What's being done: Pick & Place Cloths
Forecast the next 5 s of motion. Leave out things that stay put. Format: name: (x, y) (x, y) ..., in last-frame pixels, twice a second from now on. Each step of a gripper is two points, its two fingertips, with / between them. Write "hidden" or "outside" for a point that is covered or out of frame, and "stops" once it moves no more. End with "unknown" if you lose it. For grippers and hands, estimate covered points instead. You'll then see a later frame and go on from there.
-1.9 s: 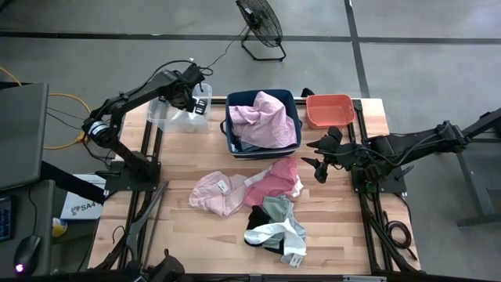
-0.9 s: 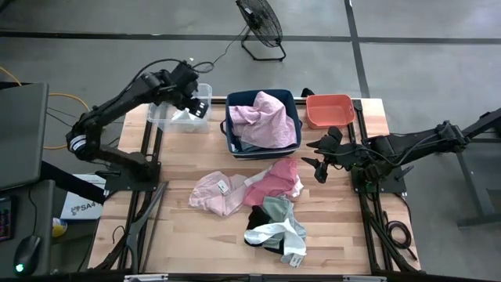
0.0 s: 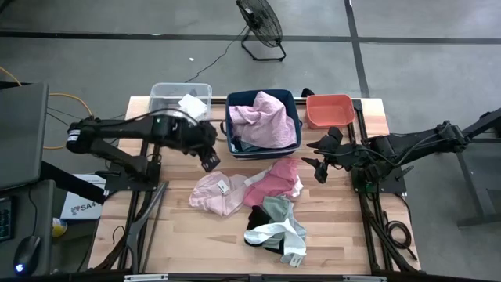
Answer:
light pink cloth: (218, 193) (218, 193) (218, 193) (218, 193) (219, 193) (222, 193) (222, 172) (217, 131) (197, 105) (186, 98) (180, 101)
robot's left gripper: (210, 146)/(216, 153) (212, 172)/(217, 178) (215, 182)/(216, 190) (213, 185)/(214, 193) (213, 186)/(213, 194) (212, 189)/(212, 189) (206, 156)/(207, 156) (206, 112)/(206, 112) (187, 82)/(187, 82) (171, 75)/(171, 75) (167, 96)/(167, 96)

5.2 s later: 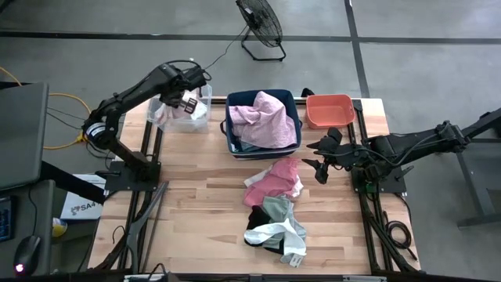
dark pink cloth: (274, 182) (274, 182) (274, 182) (274, 182) (274, 182) (274, 182) (274, 181) (273, 181) (273, 180) (274, 169) (274, 146)
robot's left gripper: (168, 100)/(168, 100) (179, 102)/(179, 102) (184, 105)/(184, 105) (178, 97)/(184, 101) (187, 94)/(193, 98) (198, 110)/(203, 115) (201, 115)/(206, 120) (201, 115)/(206, 121) (201, 116)/(206, 121) (203, 116)/(207, 122) (220, 113)/(224, 119)
robot's right gripper: (302, 159)/(307, 147) (302, 159)/(307, 147) (302, 159)/(307, 147) (302, 159)/(307, 147) (302, 161)/(307, 149) (294, 173)/(300, 163) (289, 182)/(294, 172) (290, 175)/(294, 170) (283, 177)/(283, 177) (278, 162)/(278, 162) (280, 130)/(280, 130)

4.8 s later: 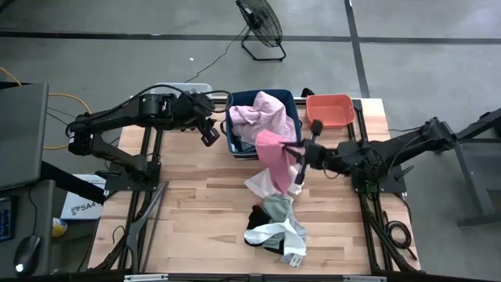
dark pink cloth: (276, 157) (272, 131) (277, 118) (275, 120) (278, 126) (280, 130) (280, 132) (279, 134) (278, 133) (266, 120) (234, 105)
robot's left gripper: (212, 114)/(216, 120) (235, 116)/(238, 122) (255, 119)/(258, 132) (272, 117)/(276, 132) (279, 113)/(283, 129) (282, 118)/(286, 133) (287, 125)/(287, 141) (286, 130)/(287, 136) (283, 131)/(283, 131) (265, 114)/(266, 114) (229, 94)/(229, 94)
robot's right gripper: (279, 142)/(279, 142) (280, 117)/(280, 117) (285, 99)/(285, 99) (280, 105)/(280, 105) (275, 118)/(275, 118) (275, 119)/(275, 119) (275, 118)/(275, 118) (275, 119)/(275, 119) (276, 123)/(276, 122) (284, 130)/(287, 120) (285, 134)/(288, 124)

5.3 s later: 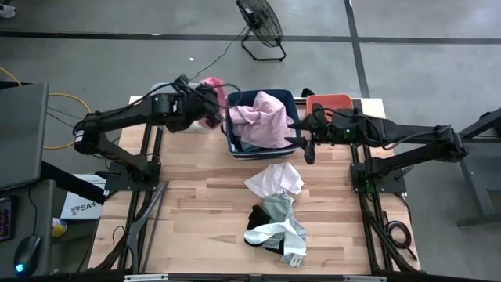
dark pink cloth: (211, 102) (189, 87) (182, 96) (185, 107) stops
robot's left gripper: (208, 90)/(209, 91) (185, 75)/(185, 75) (178, 87)/(179, 87) (184, 105)/(184, 105) (182, 104)/(188, 106) (179, 97)/(189, 100) (187, 87)/(195, 88) (185, 106)/(188, 107) (184, 102)/(187, 102) (182, 103)/(190, 106) (196, 117)/(203, 123)
robot's right gripper: (285, 138)/(288, 127) (285, 140)/(288, 130) (286, 141)/(289, 131) (285, 143)/(288, 133) (285, 143)/(288, 133) (286, 144)/(288, 134) (286, 144)/(288, 134) (286, 144)/(289, 134) (286, 145)/(289, 135) (289, 153)/(291, 143) (296, 182)/(298, 173)

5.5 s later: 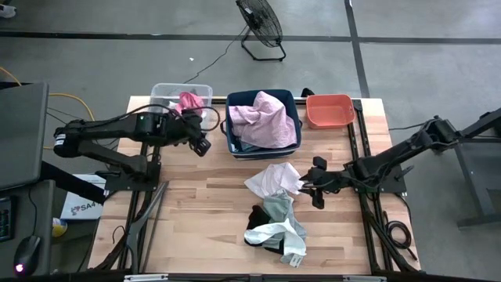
white cloth: (275, 181) (275, 181) (274, 181) (271, 179) (268, 177) (266, 177) (266, 172) (271, 159) (274, 151) (276, 143) (276, 143)
robot's left gripper: (199, 126)/(206, 132) (200, 128)/(208, 135) (201, 128)/(208, 135) (201, 128)/(208, 135) (201, 128)/(209, 135) (202, 128)/(209, 135) (217, 128)/(223, 136) (242, 135)/(245, 145) (264, 143)/(264, 155) (268, 140)/(265, 151) (273, 138)/(271, 148)
robot's right gripper: (299, 190)/(299, 180) (300, 188)/(301, 178) (295, 186)/(296, 177) (294, 181)/(297, 174) (293, 179)/(293, 179) (282, 180)/(282, 180) (276, 162)/(276, 162) (281, 154)/(281, 154) (283, 139)/(283, 139) (285, 133)/(285, 133) (285, 134)/(285, 134)

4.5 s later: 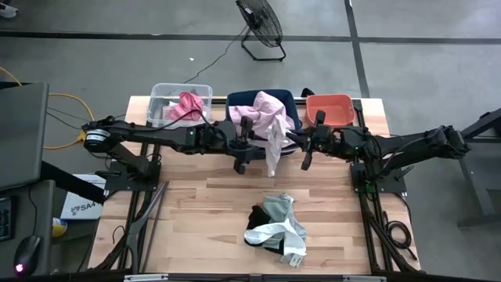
robot's left gripper: (268, 140)/(265, 151) (273, 138)/(271, 148) (279, 136)/(278, 148) (279, 142)/(280, 154) (278, 145)/(279, 160) (272, 133)/(279, 153) (277, 133)/(283, 152) (279, 140)/(281, 147) (280, 143)/(280, 144) (280, 143)/(280, 143) (269, 132)/(269, 132)
robot's right gripper: (285, 133)/(285, 133) (285, 134)/(285, 134) (281, 142)/(281, 142) (281, 146)/(281, 146) (282, 146)/(282, 146) (282, 140)/(282, 140) (282, 149)/(282, 149) (282, 149)/(282, 149) (282, 150)/(282, 148) (289, 152)/(287, 141) (299, 154)/(296, 140)

